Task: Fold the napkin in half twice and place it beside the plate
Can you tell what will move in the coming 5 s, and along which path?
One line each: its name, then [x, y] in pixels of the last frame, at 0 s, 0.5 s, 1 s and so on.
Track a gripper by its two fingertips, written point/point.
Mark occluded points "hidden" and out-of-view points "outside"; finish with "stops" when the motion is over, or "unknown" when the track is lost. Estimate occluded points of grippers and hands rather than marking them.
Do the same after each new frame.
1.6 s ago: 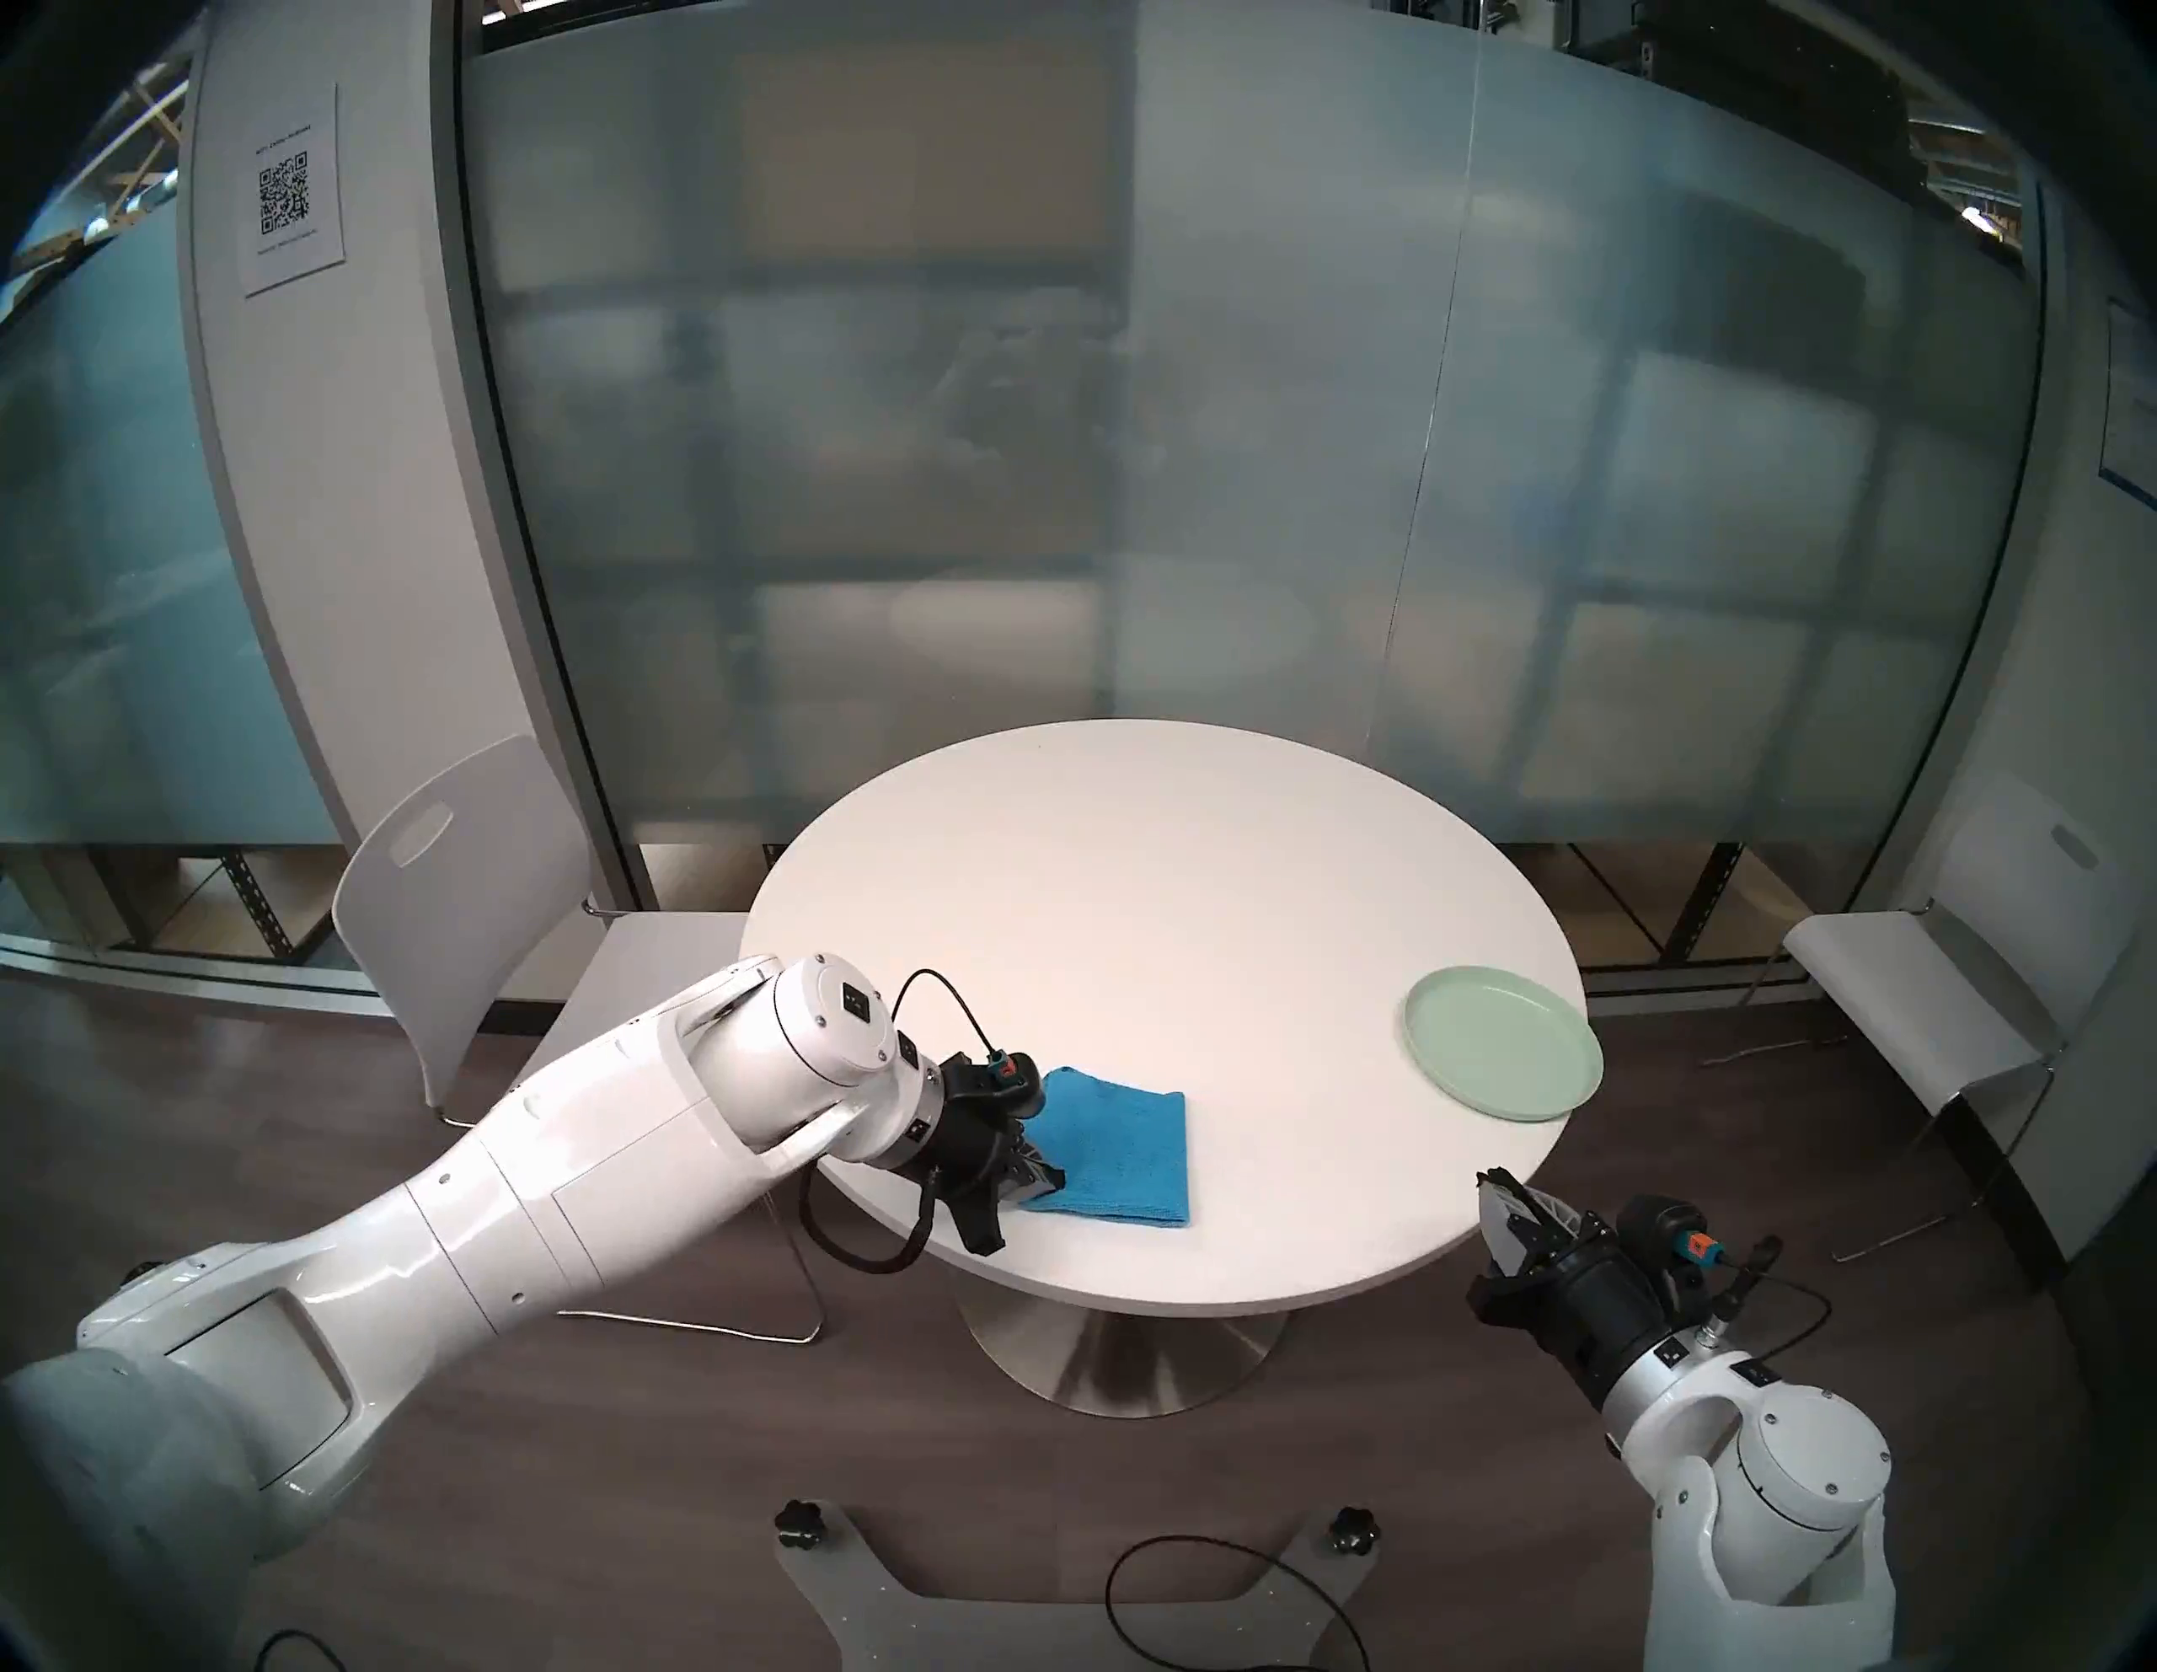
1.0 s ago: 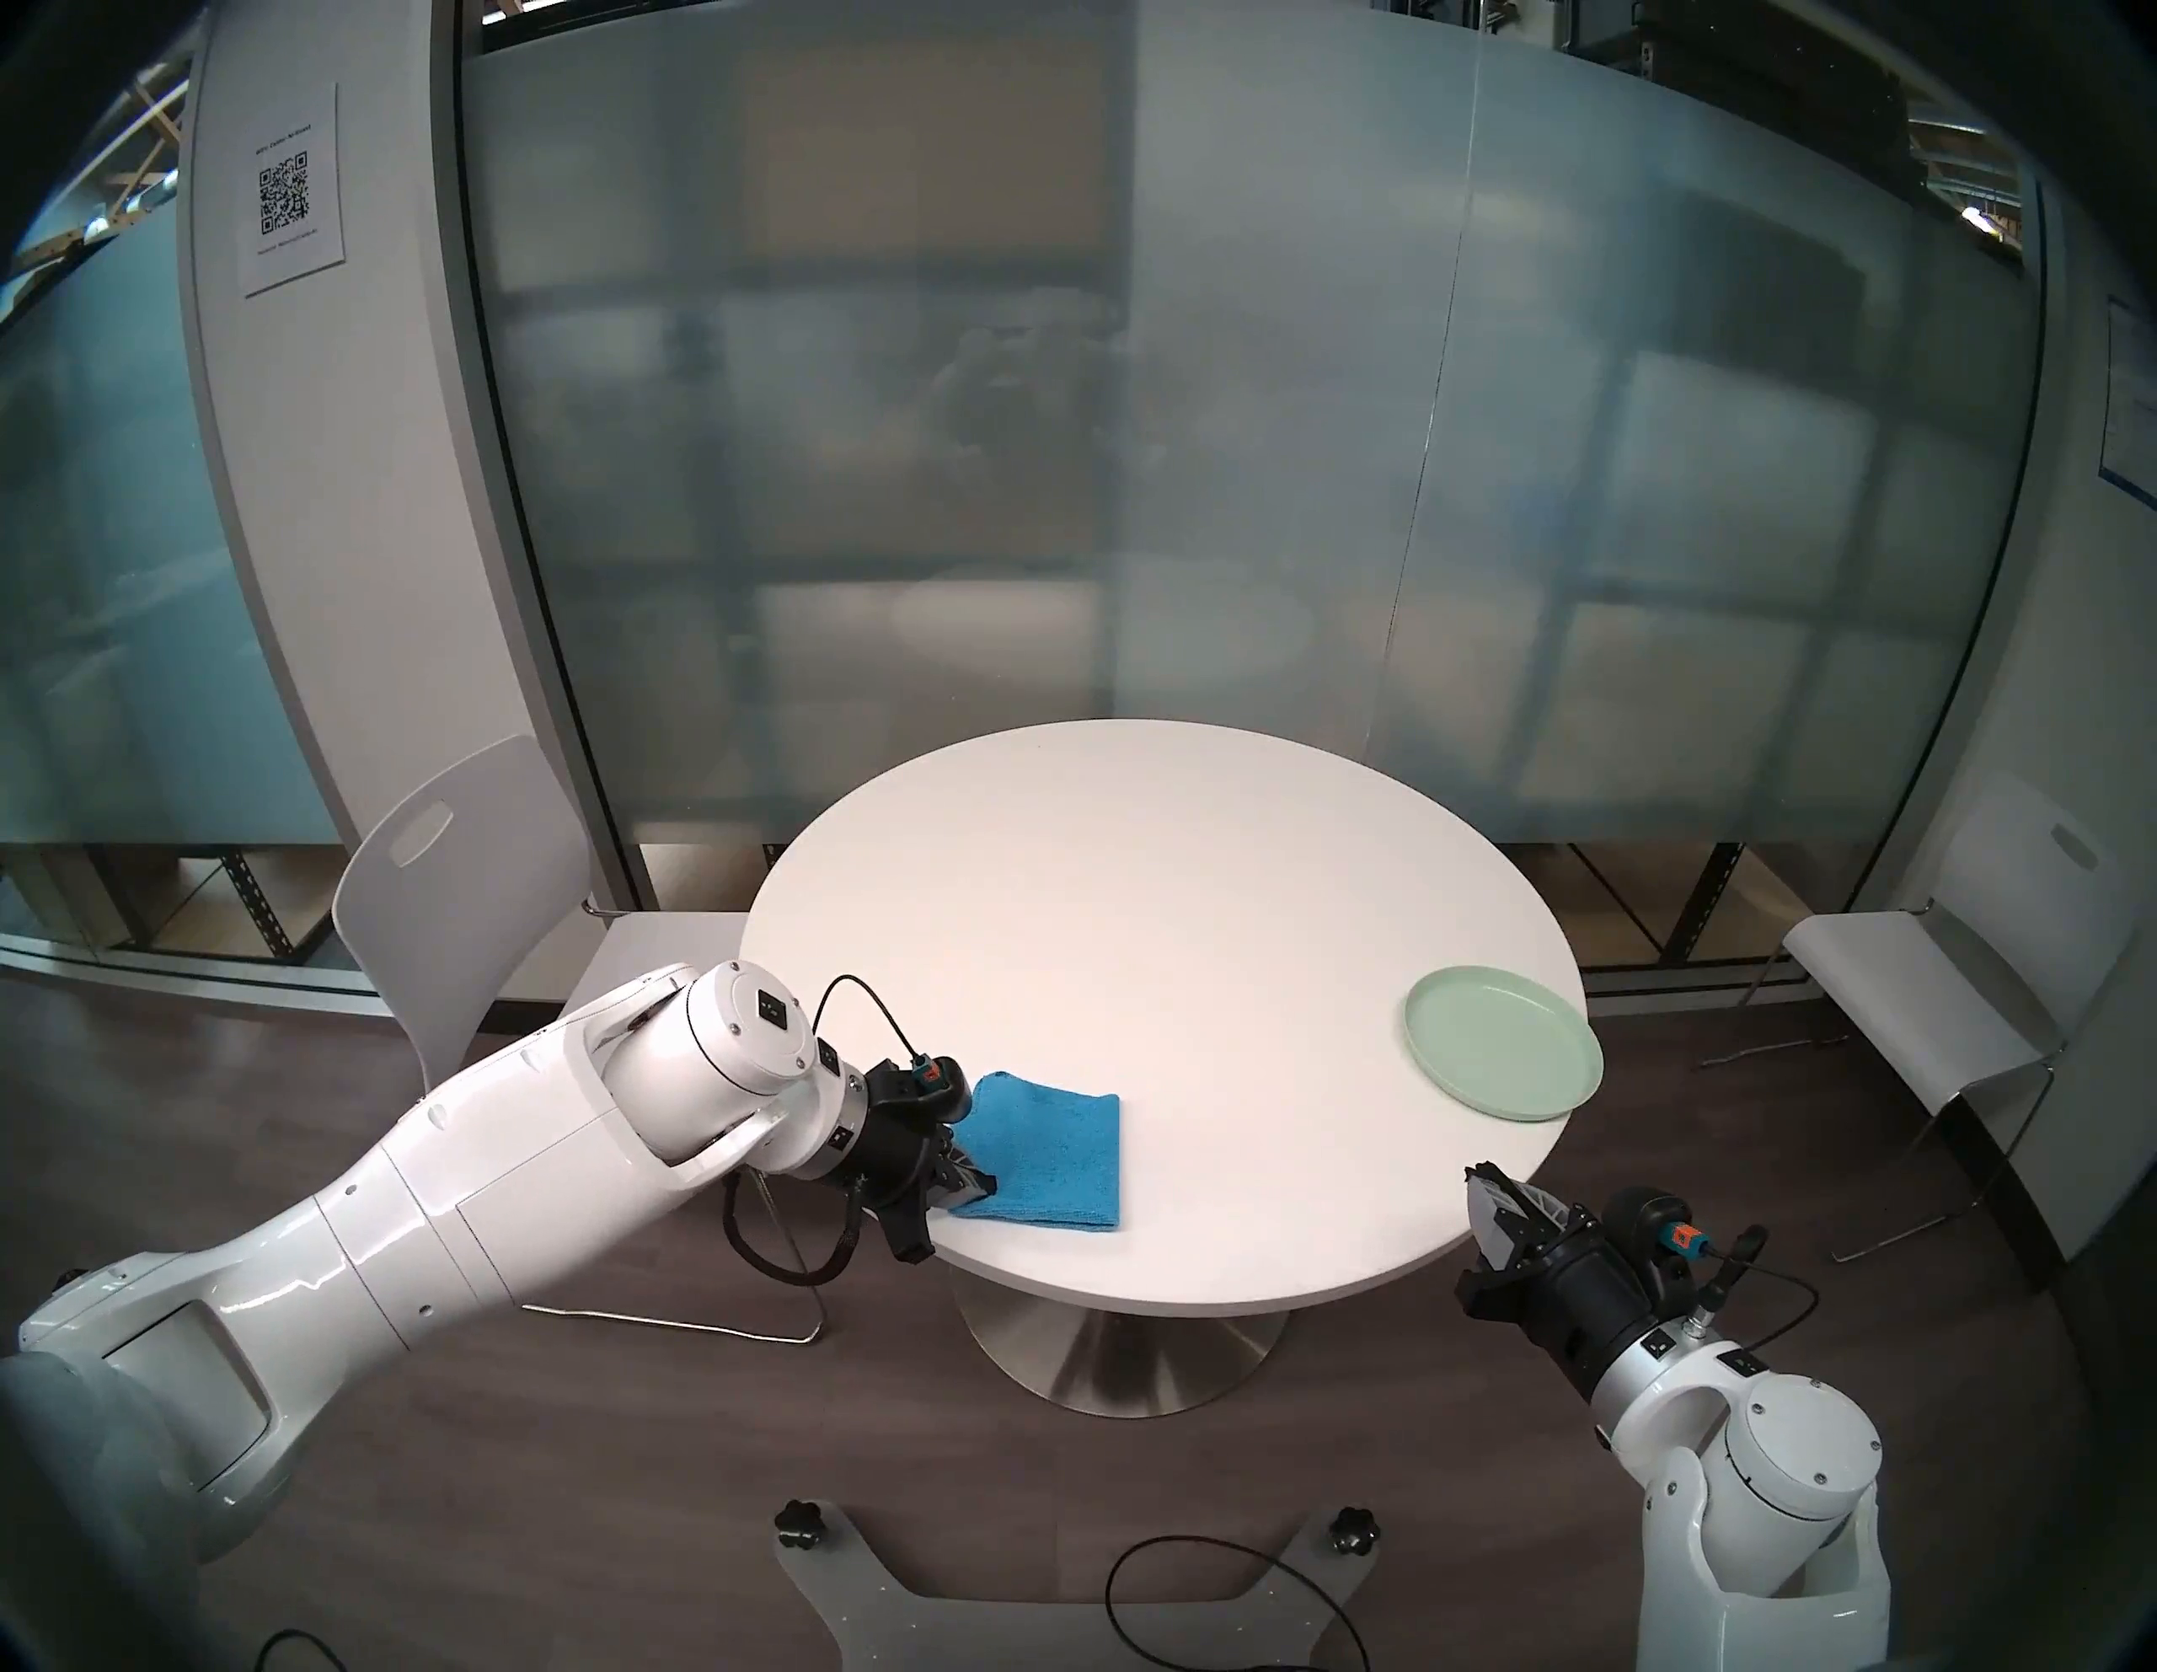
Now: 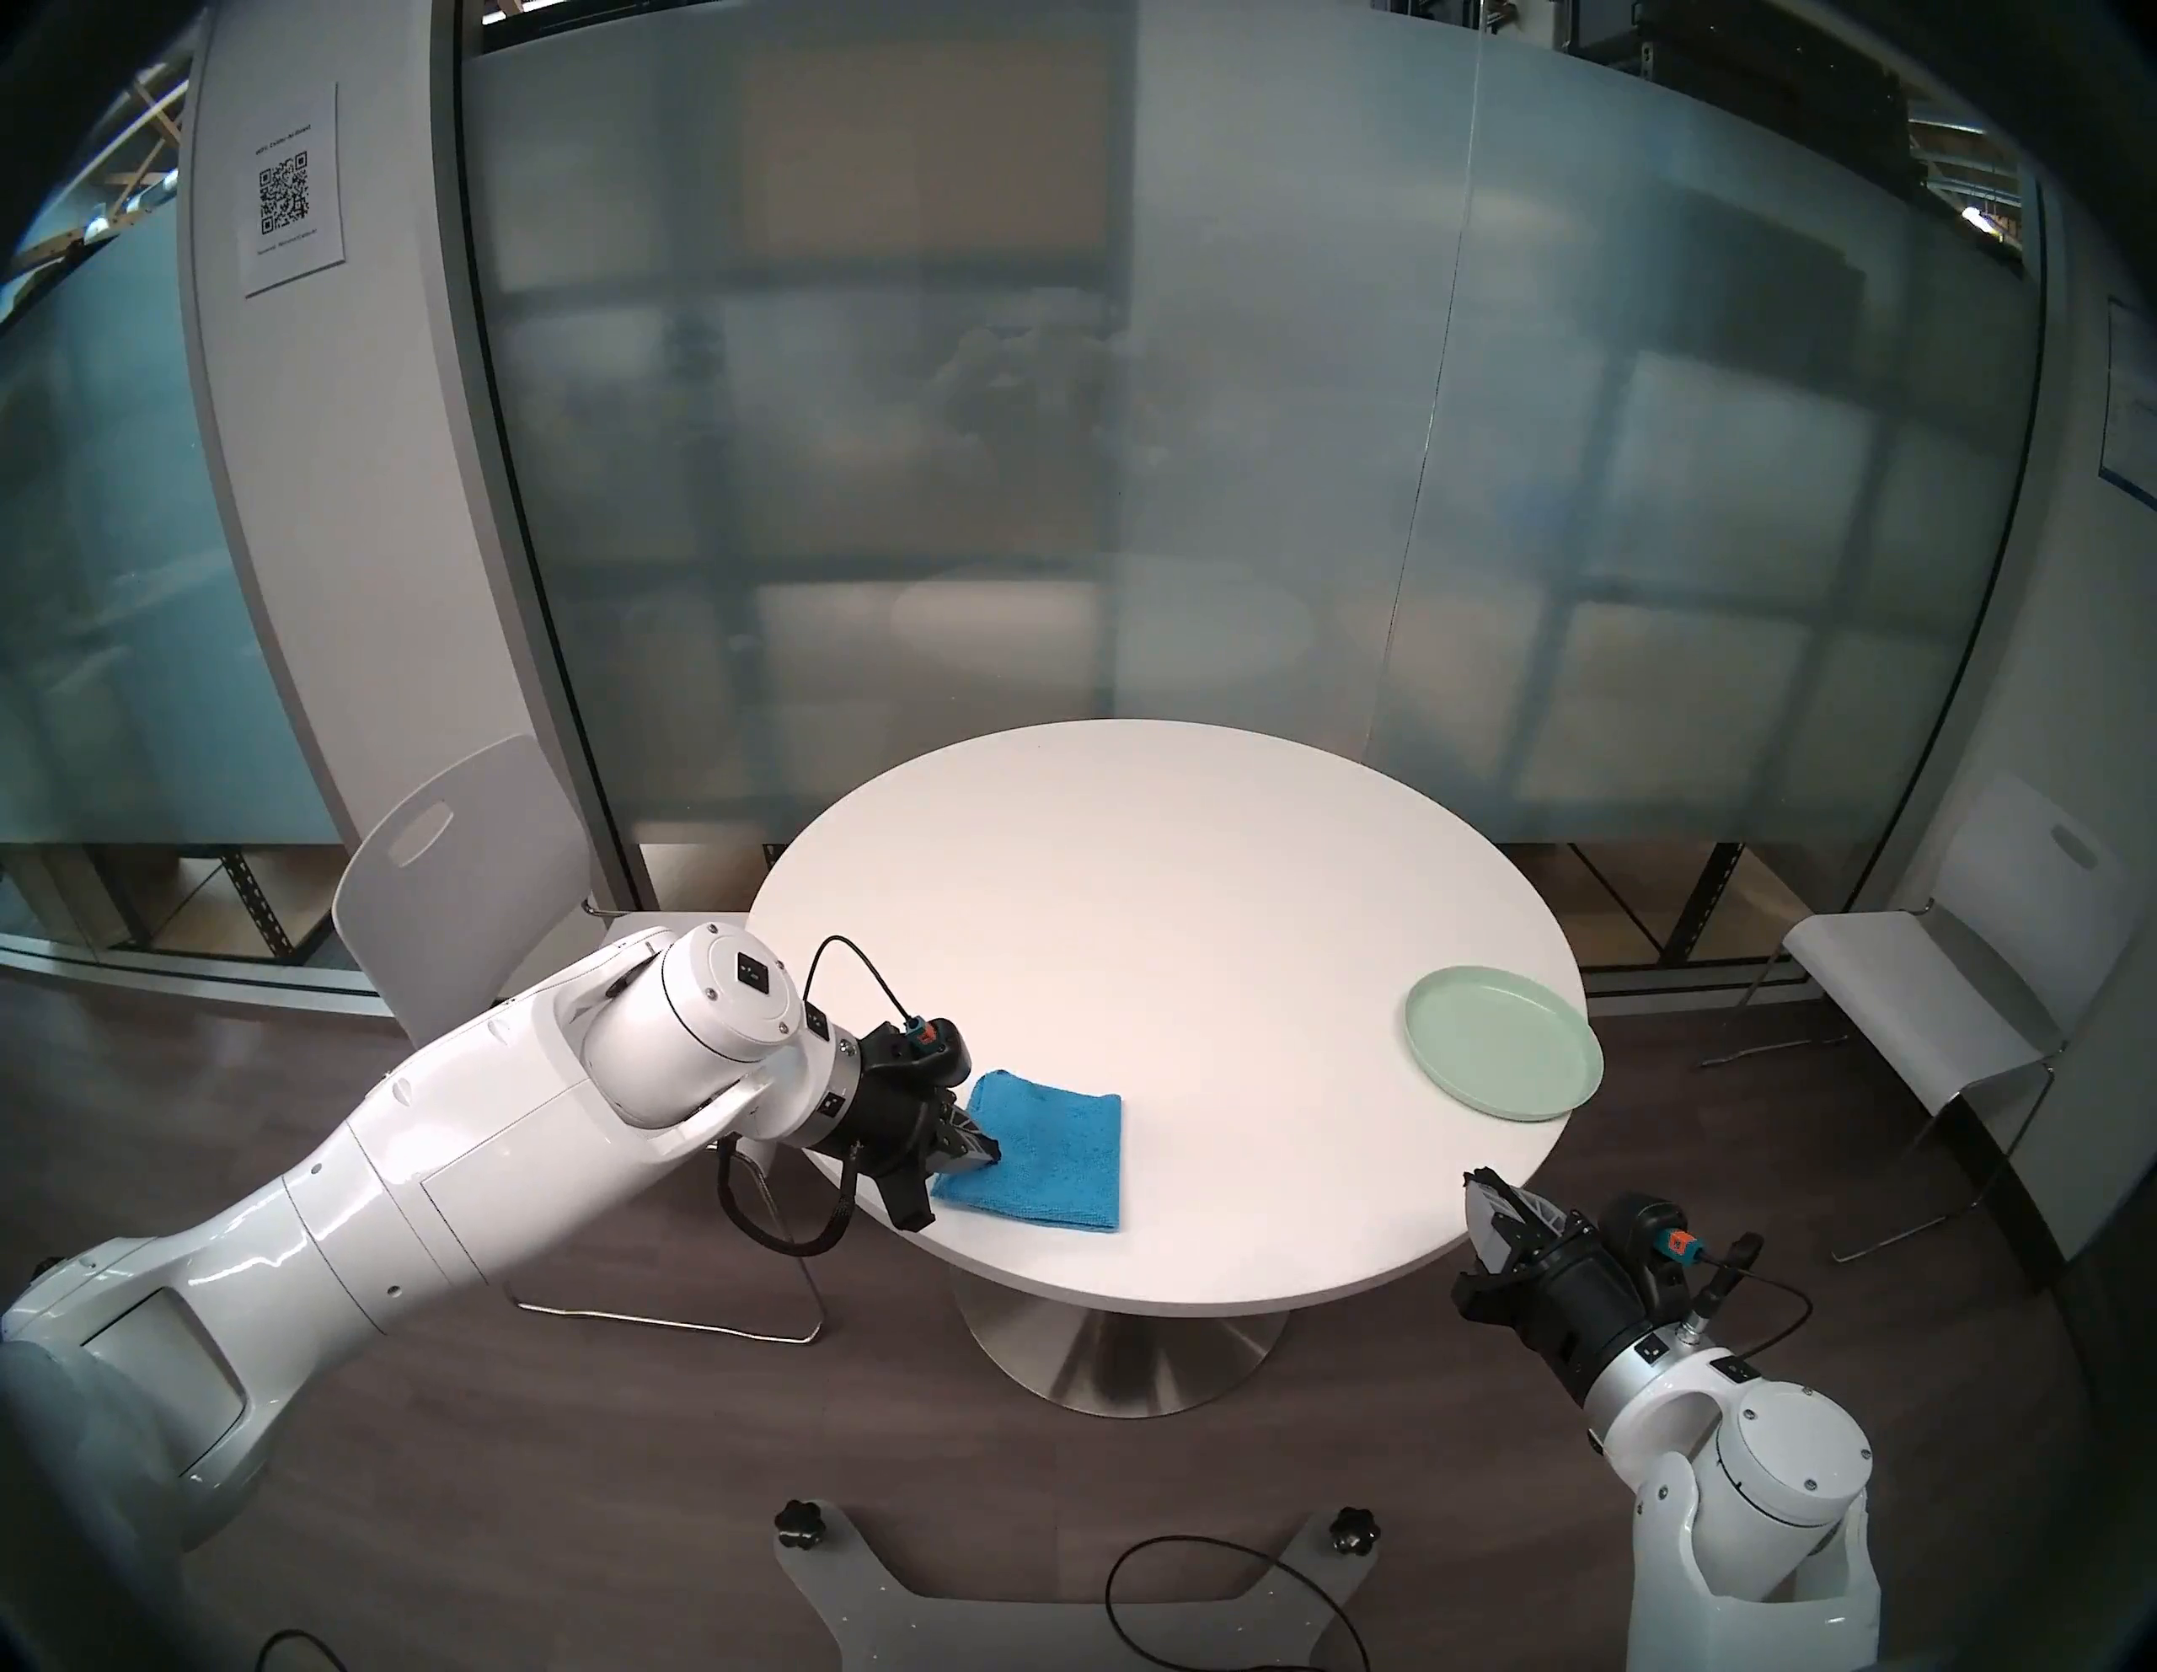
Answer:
robot's left gripper: [992, 1150]/[993, 1153] [979, 1132]/[980, 1135] [1042, 1052]/[1043, 1055] [1062, 1031]/[1063, 1034] [1047, 1019]/[1063, 1047] stops
robot's right gripper: [1481, 1176]/[1455, 1177] [1481, 1176]/[1454, 1176] [1507, 1157]/[1481, 1158] [1507, 1130]/[1481, 1131] [1500, 1122]/[1471, 1123] [1500, 1119]/[1470, 1120] [1522, 1127]/[1450, 1130] [1555, 1120]/[1459, 1125] [1553, 1118]/[1457, 1122] [1529, 1126]/[1437, 1131] [1550, 1101]/[1461, 1111]

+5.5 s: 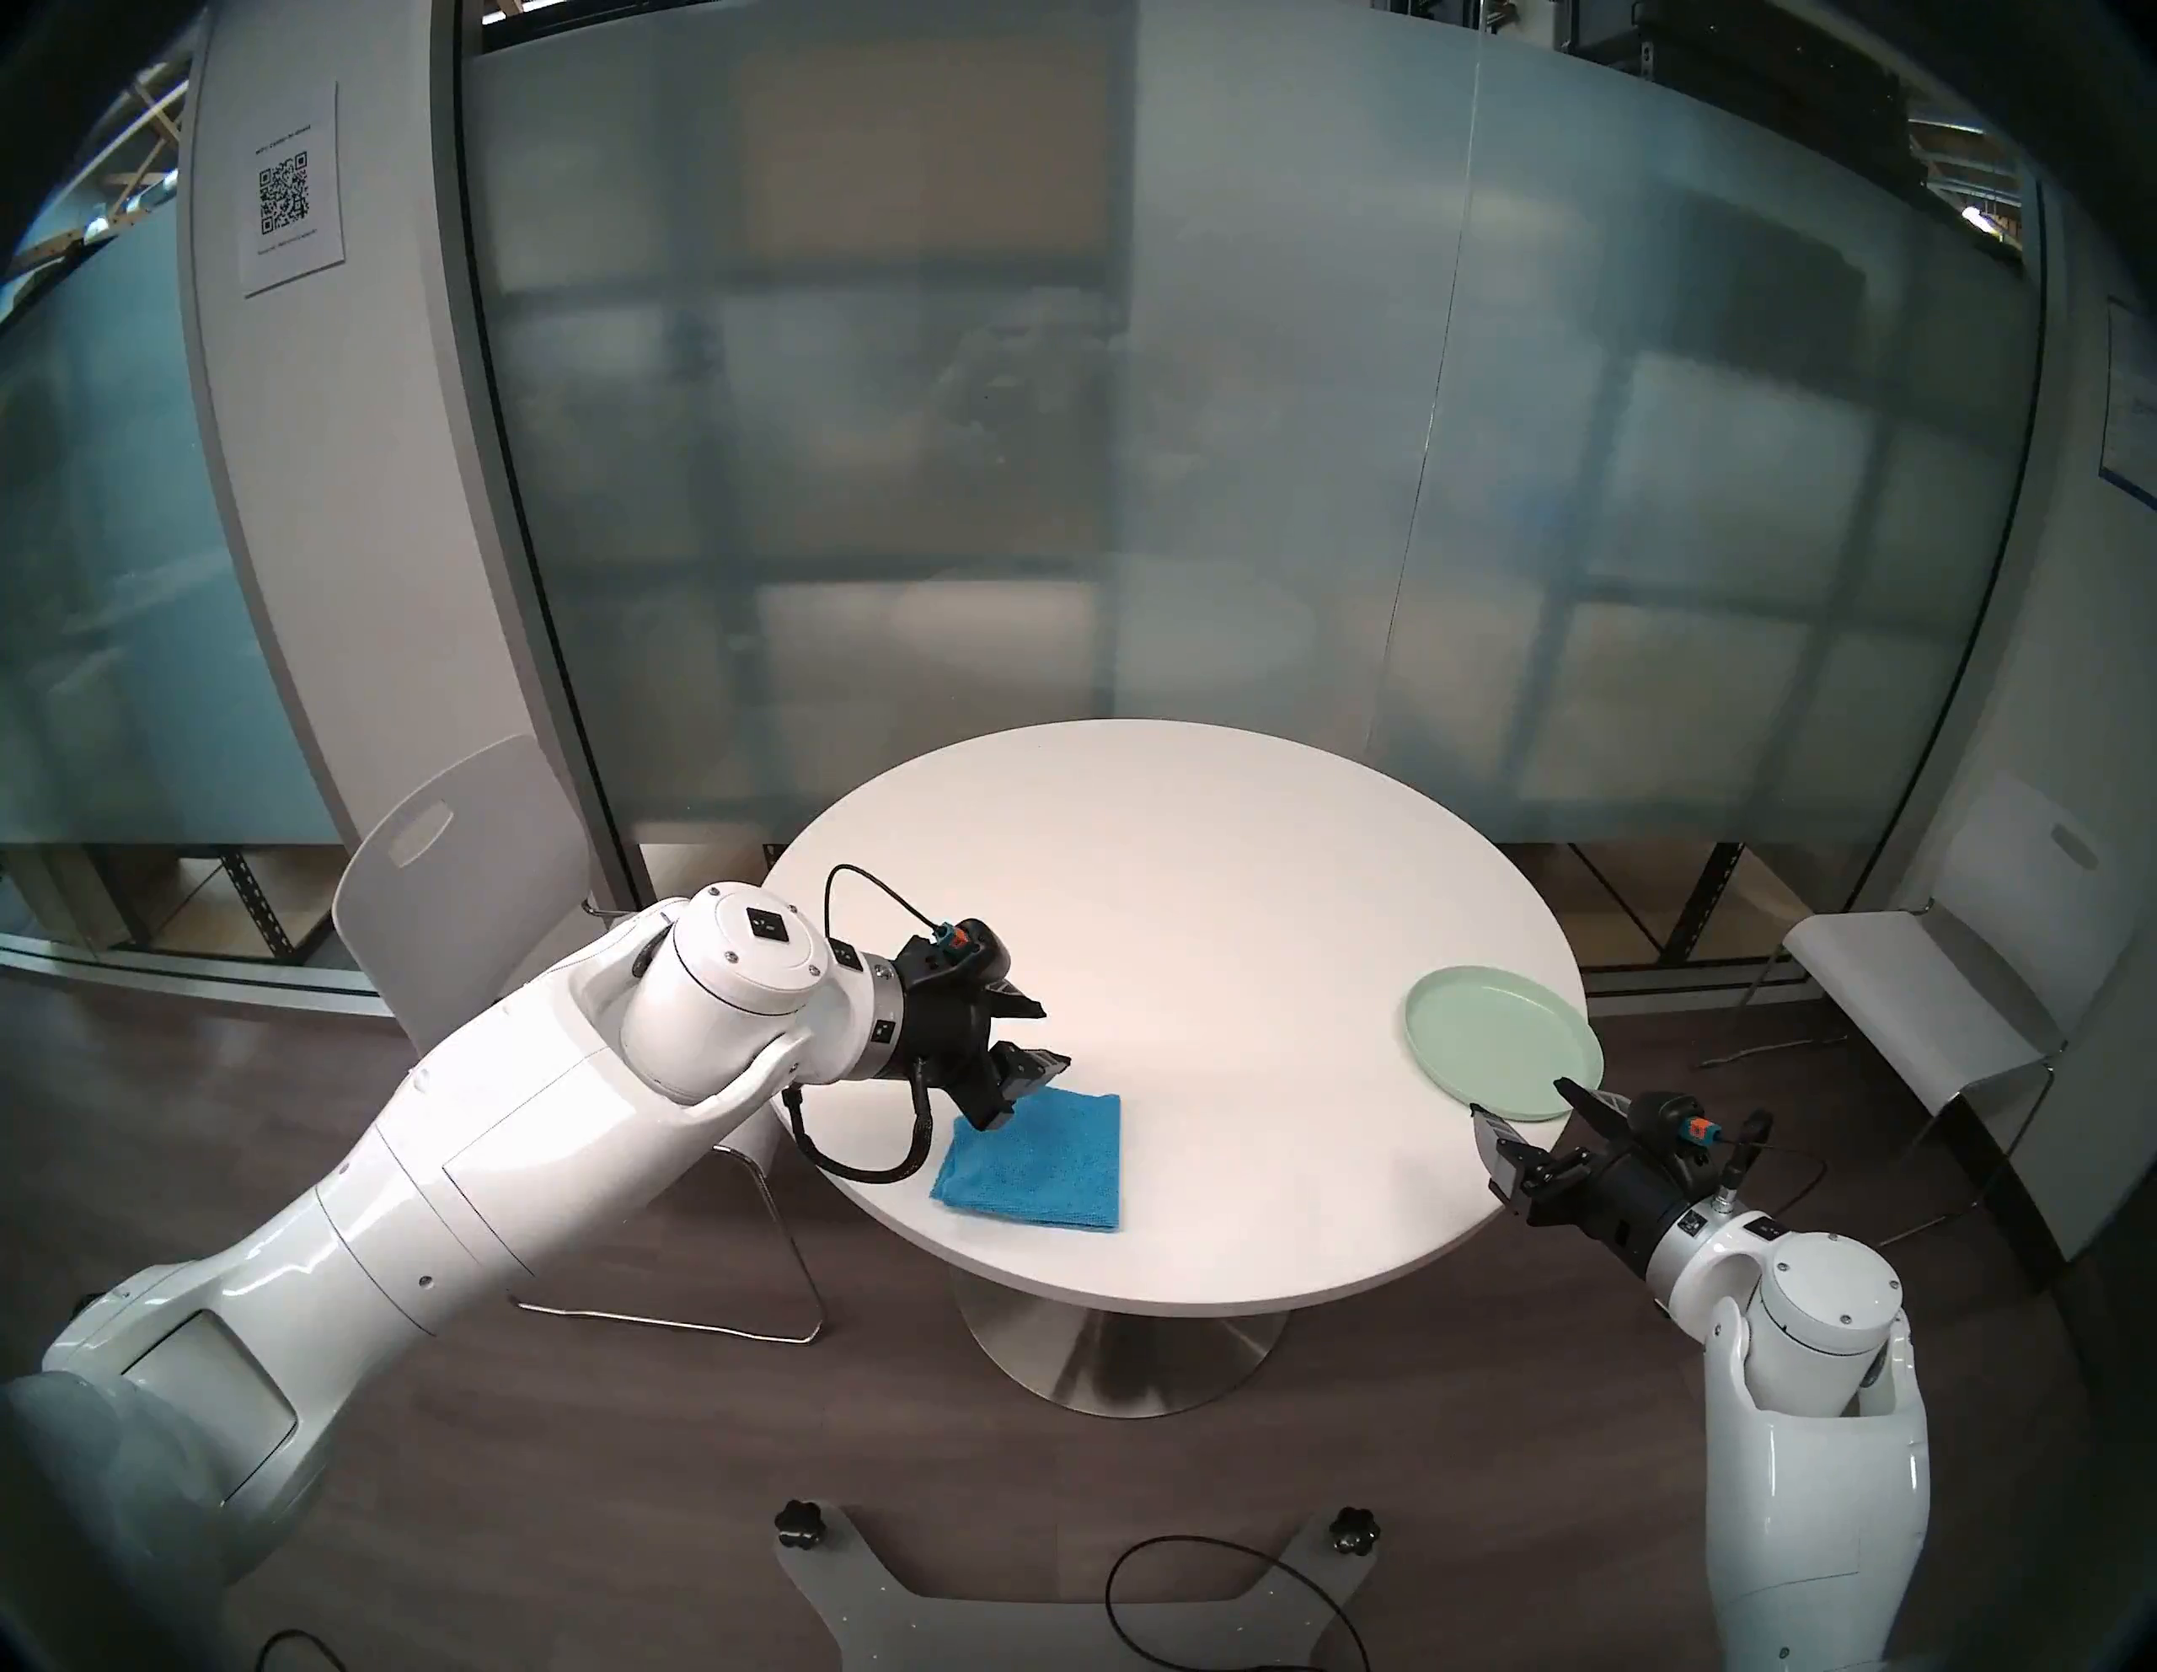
robot's right gripper: [1554, 1088]/[1471, 1107] [1529, 1083]/[1453, 1107] [1517, 1060]/[1452, 1083] [1499, 1063]/[1436, 1086] [1480, 1063]/[1424, 1089] [1471, 1069]/[1426, 1092] [1469, 1067]/[1428, 1089] [1462, 1072]/[1437, 1085] [1425, 1079]/[1403, 1090] [1428, 1077]/[1406, 1088] [1468, 1064]/[1403, 1094]

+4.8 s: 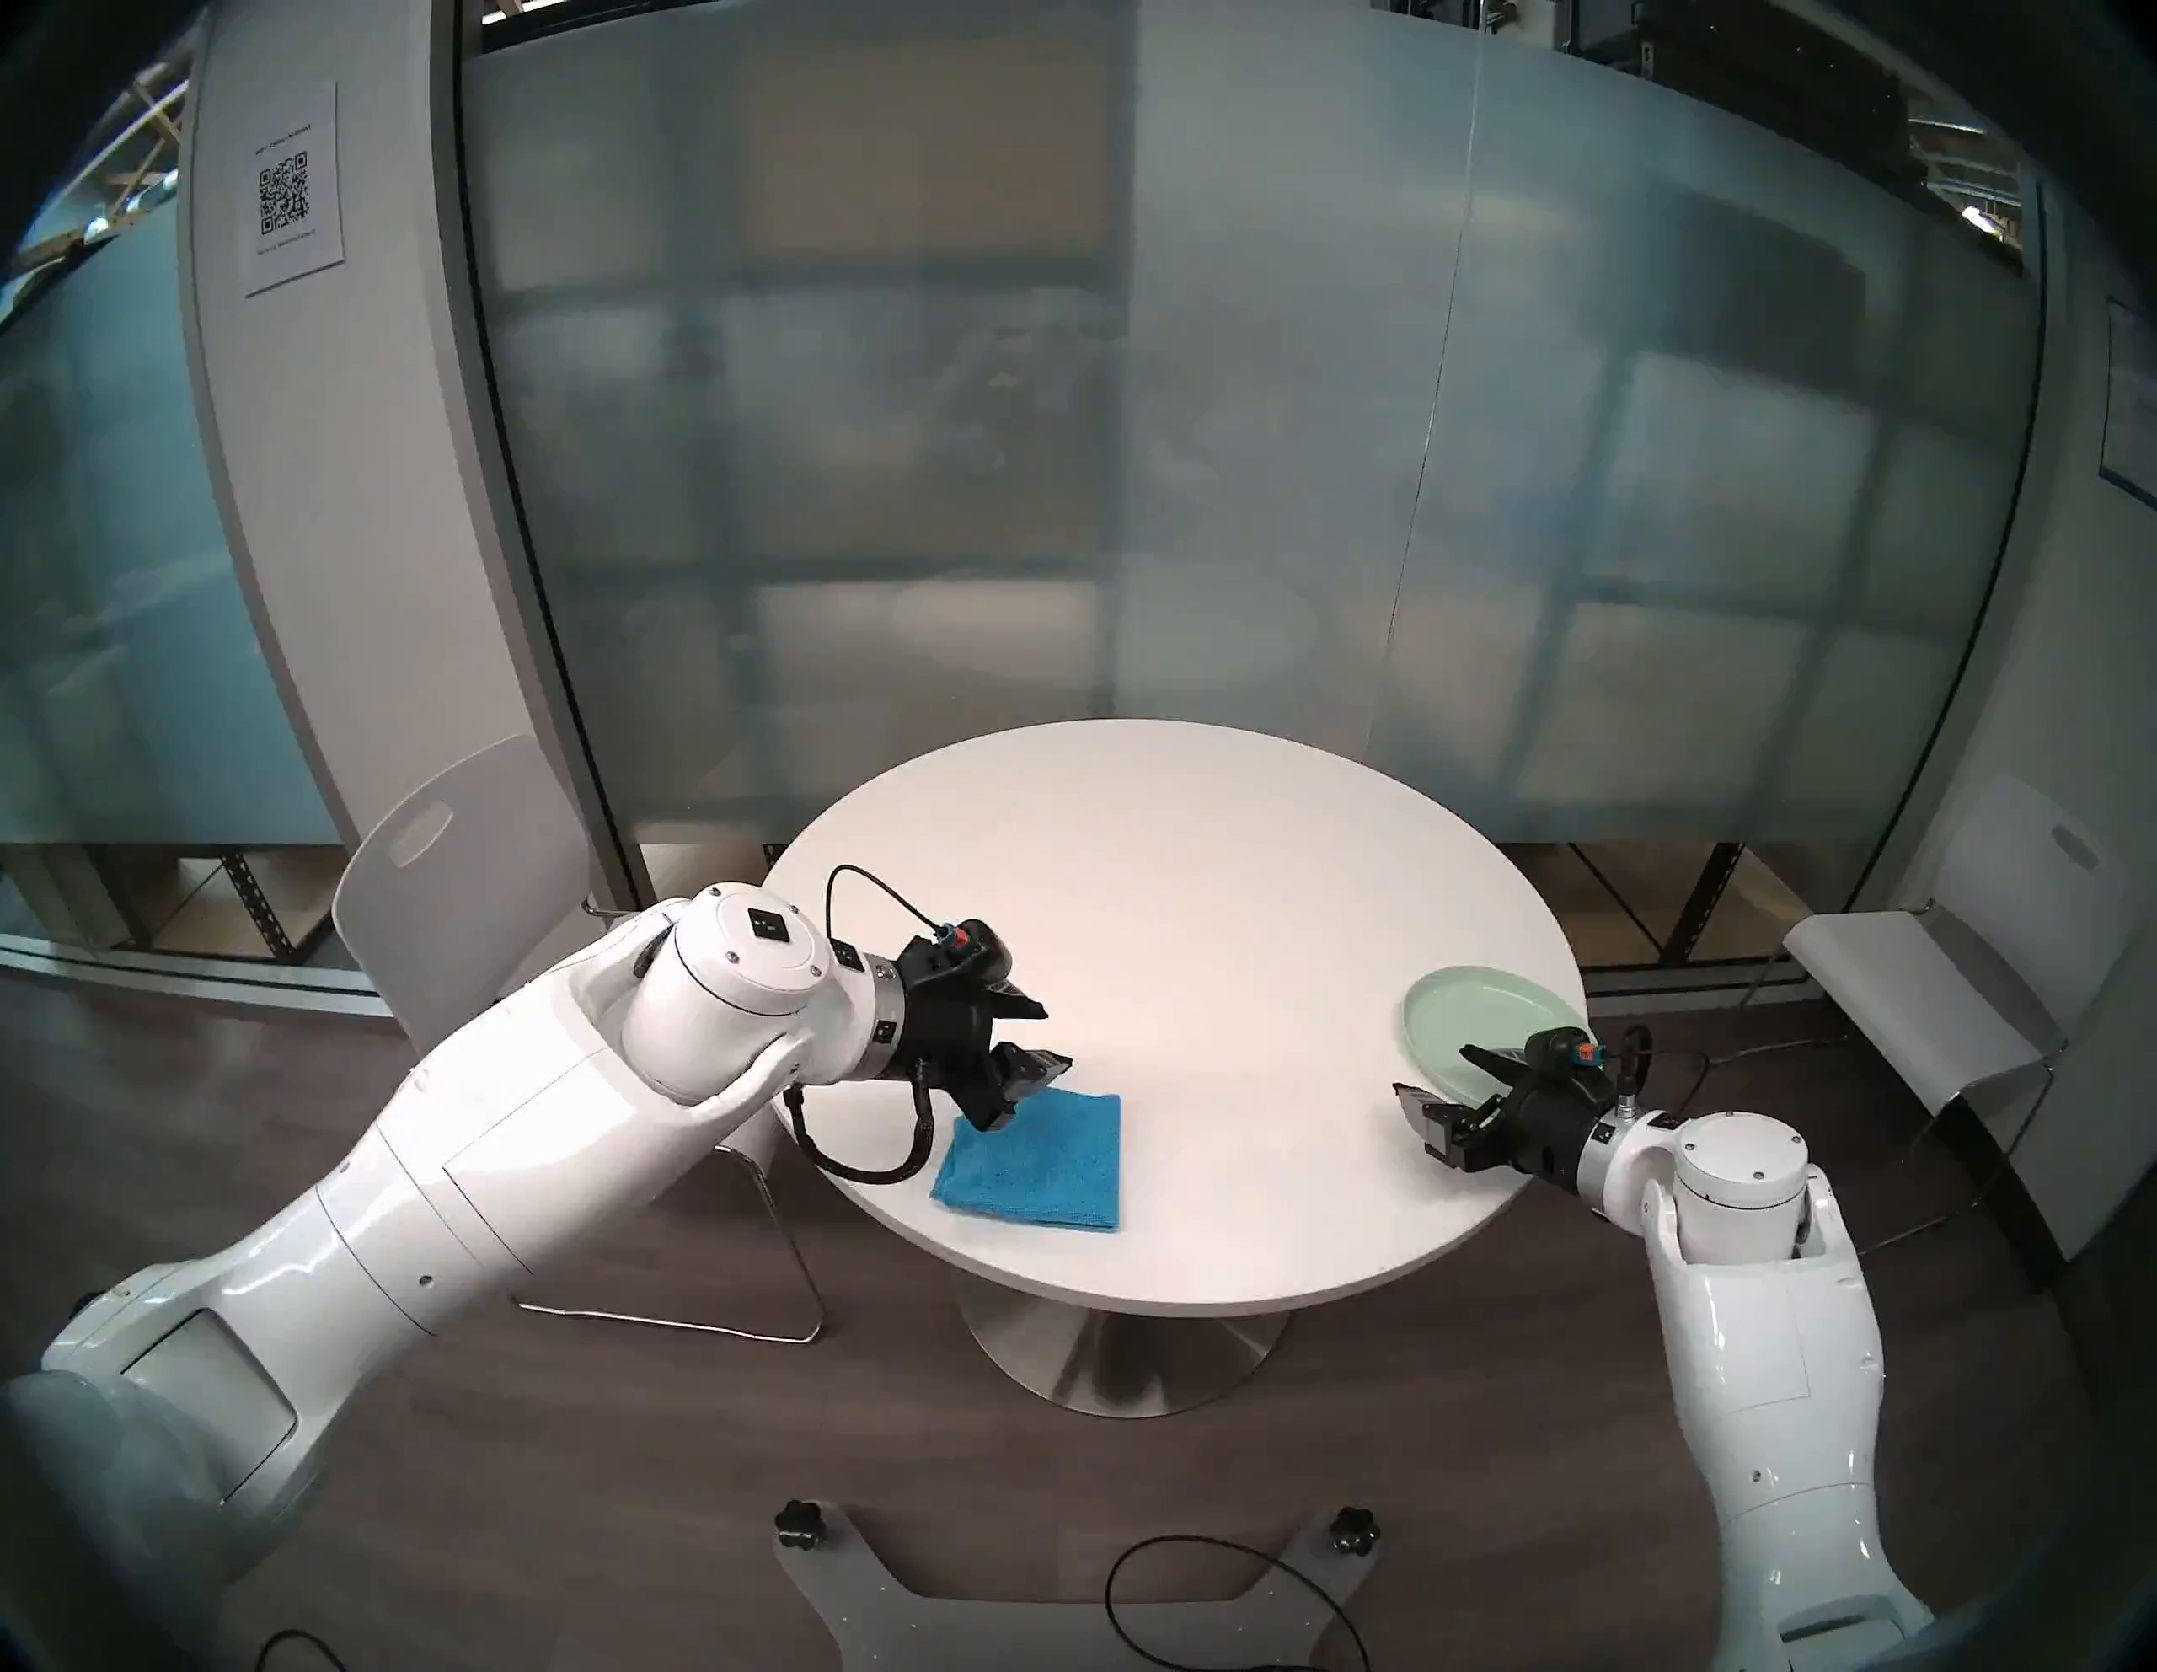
light green plate: [1500, 1042] [1500, 1042] [1503, 1042] [1506, 1045] [1512, 1051] [1494, 1062] [1447, 1081] [1391, 1102] [1342, 1121] [1314, 1144] [1301, 1149]
robot's right gripper: [1455, 1056]/[1401, 1082] [1468, 1071]/[1408, 1099] [1454, 1068]/[1418, 1086] [1449, 1073]/[1425, 1086] [1445, 1074]/[1435, 1079] [1423, 1085]/[1421, 1086] [1373, 1111]/[1371, 1112] [1311, 1142]/[1308, 1143] [1267, 1165]/[1265, 1167] [1236, 1203]/[1234, 1205] [1226, 1208]/[1224, 1211]

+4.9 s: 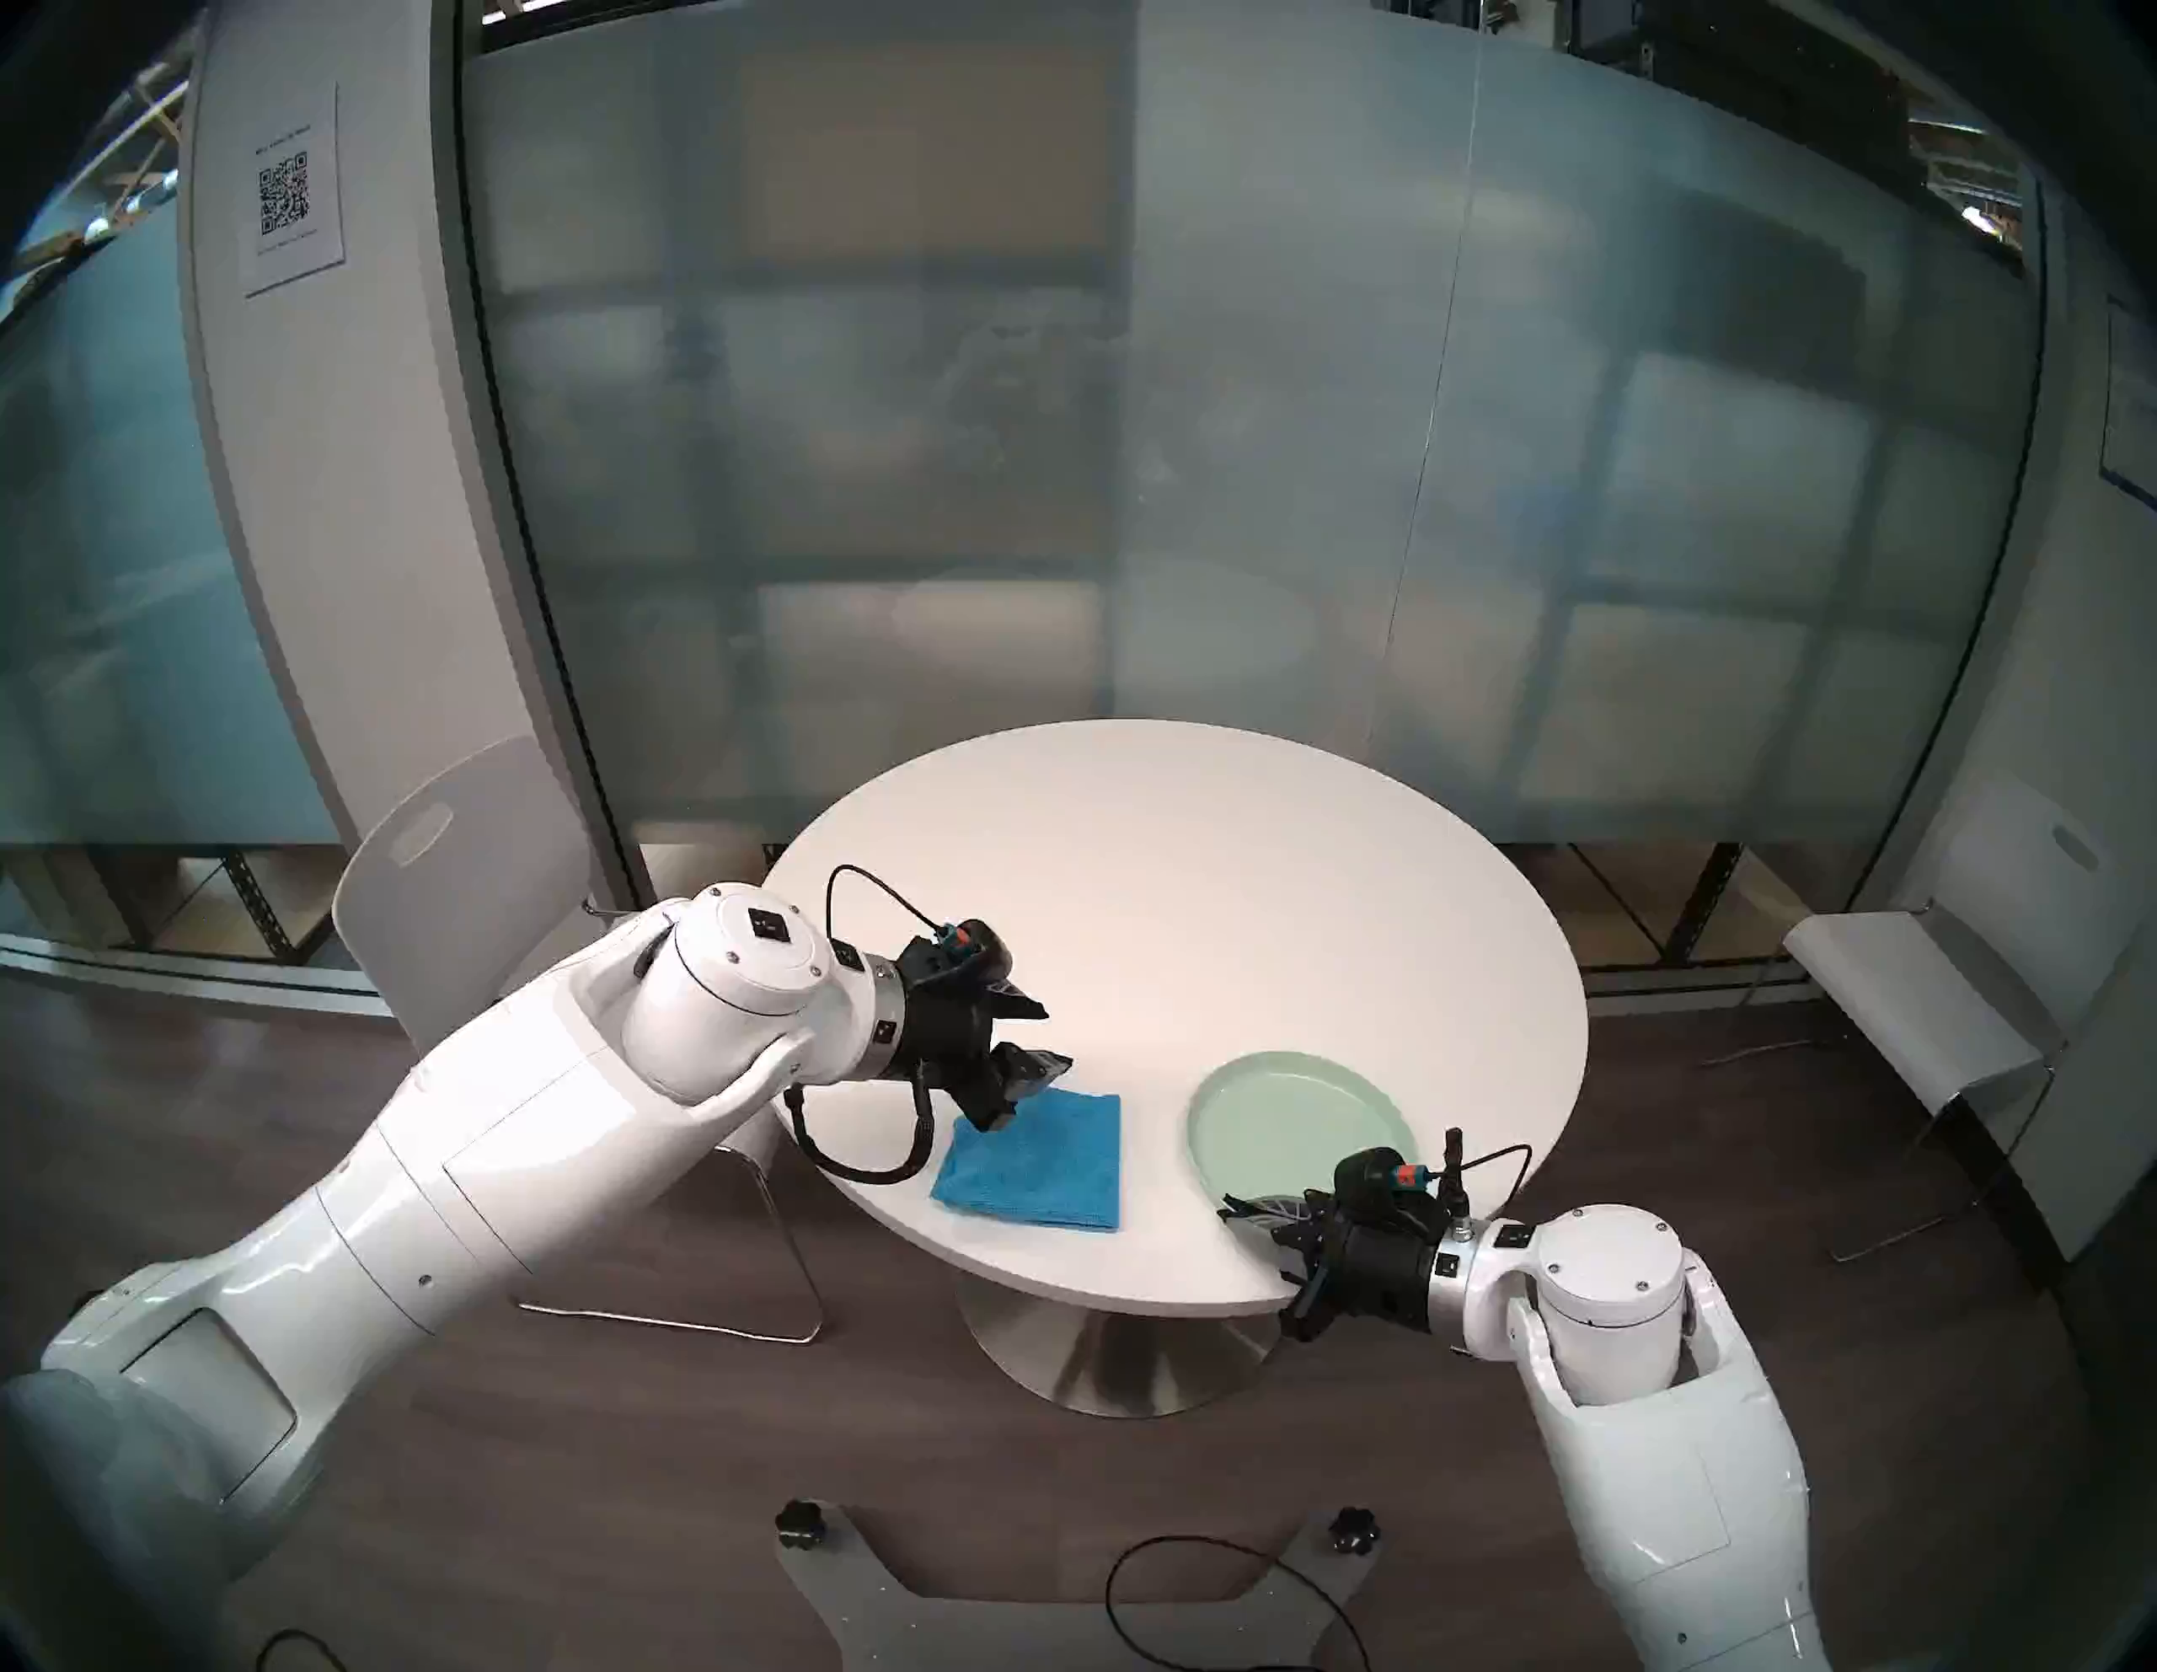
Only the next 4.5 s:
robot's right gripper: [1226, 1208]/[1224, 1210] [1231, 1206]/[1218, 1220] [1240, 1197]/[1217, 1222] [1257, 1164]/[1215, 1206] [1356, 1085]/[1303, 1116] [1421, 1057]/[1363, 1078] [1479, 1023]/[1411, 1034] [1493, 1014]/[1418, 1018] [1484, 1023]/[1401, 1027] [1482, 1022]/[1400, 1027]

